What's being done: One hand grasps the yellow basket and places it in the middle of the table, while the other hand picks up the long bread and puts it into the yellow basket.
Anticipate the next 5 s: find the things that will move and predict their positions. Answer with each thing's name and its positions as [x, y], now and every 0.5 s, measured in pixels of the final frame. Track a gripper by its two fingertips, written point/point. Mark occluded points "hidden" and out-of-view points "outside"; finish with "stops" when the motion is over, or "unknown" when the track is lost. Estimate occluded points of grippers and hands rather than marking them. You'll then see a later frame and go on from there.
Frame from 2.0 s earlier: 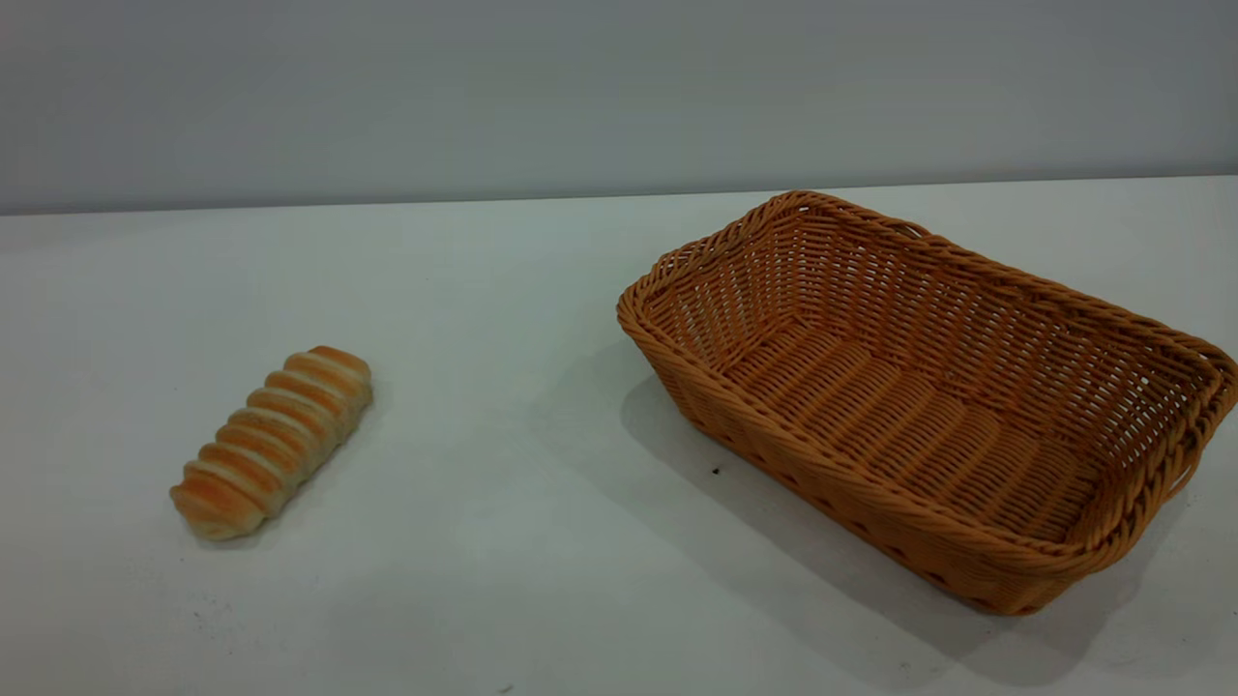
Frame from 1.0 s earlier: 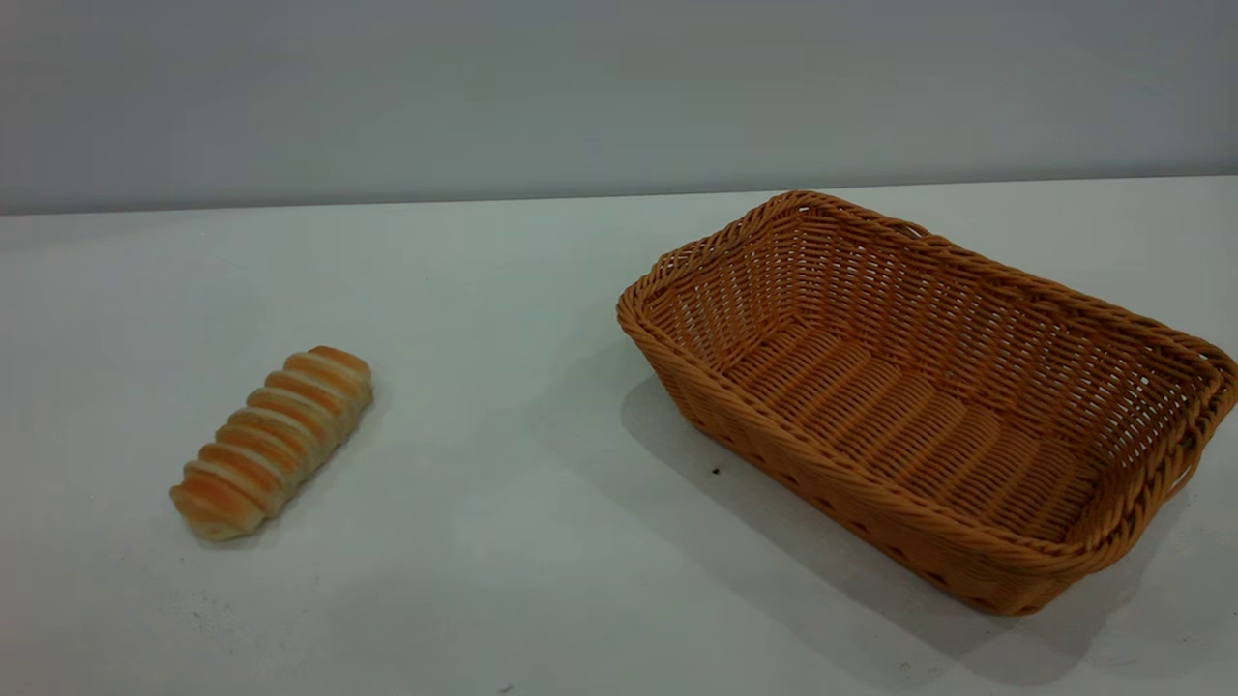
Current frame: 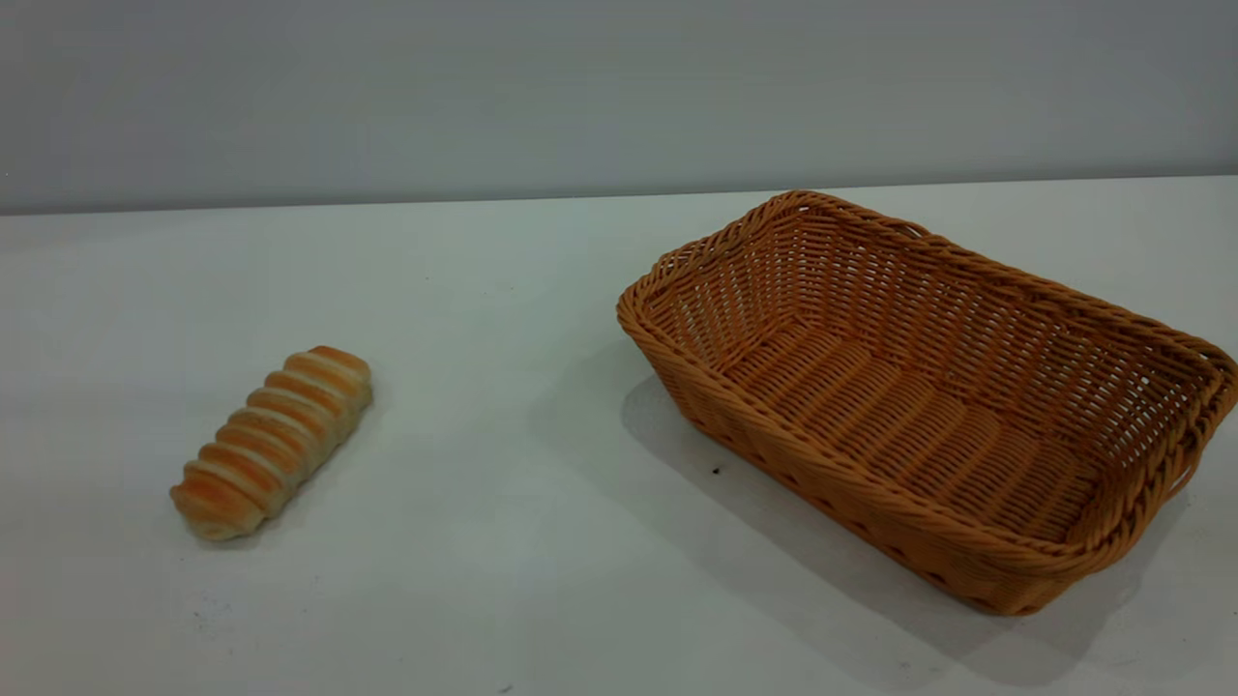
yellow wicker basket: [928, 402] [928, 402] [928, 402] [928, 402] [877, 398] [774, 391] [614, 402] [607, 439] stops
robot's left gripper: outside outside outside outside outside outside outside outside outside/[35, 382] [70, 361]/[165, 364] [186, 401]/[264, 407]
robot's right gripper: outside outside [1155, 404]/outside [1088, 466]/[1190, 498] [1090, 516]/[1141, 531] [999, 417]/[1007, 420] [846, 440]/[856, 442] [801, 441]/[888, 452] [806, 361]/[904, 358] [885, 247]/[987, 242] [979, 144]/[1081, 145]

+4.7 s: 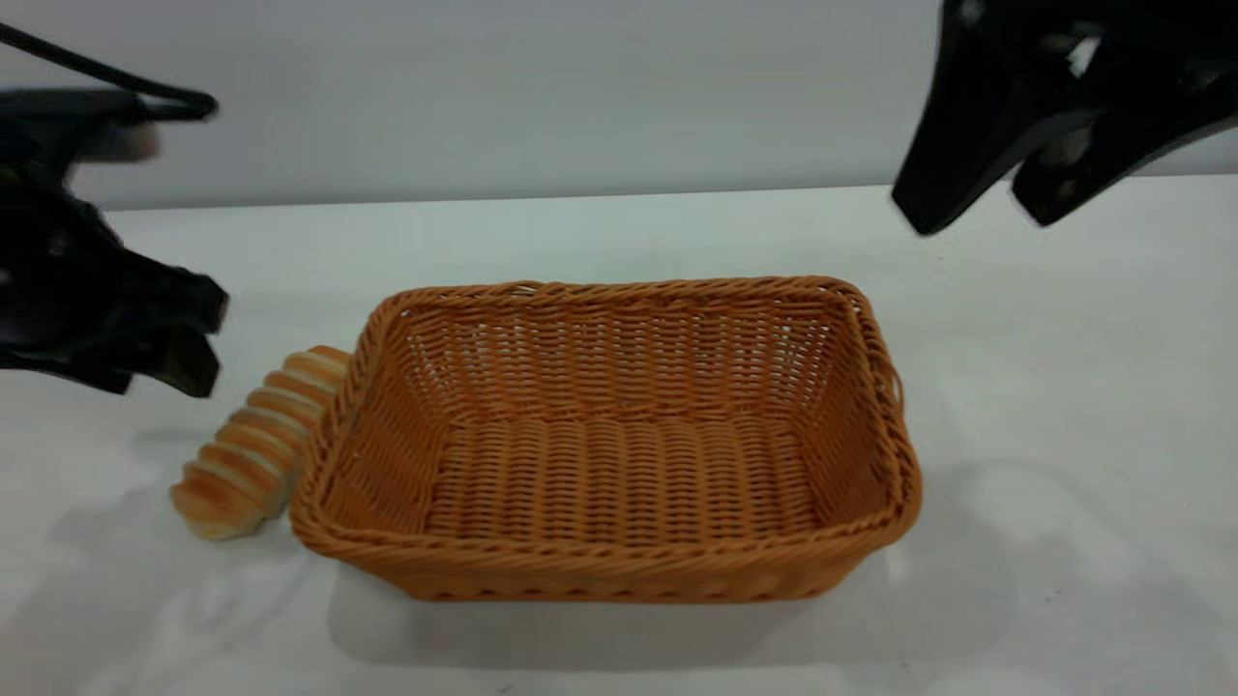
long striped bread: [273, 441] [273, 441] [273, 441] [292, 348] [431, 297] [527, 445] [547, 462] stops
robot's left gripper: [130, 377]/[216, 382] [229, 425]/[303, 433] [264, 453]/[275, 455] [217, 275]/[229, 276] [437, 285]/[448, 287] [481, 345]/[556, 369] [224, 166]/[314, 183] outside outside outside outside
robot's right gripper: [924, 204]/[1027, 201] [1009, 89]/[1108, 93] [1045, 90]/[1142, 94] [1058, 108]/[1155, 111] [1063, 113]/[1159, 116] [1171, 60]/outside outside outside outside outside outside

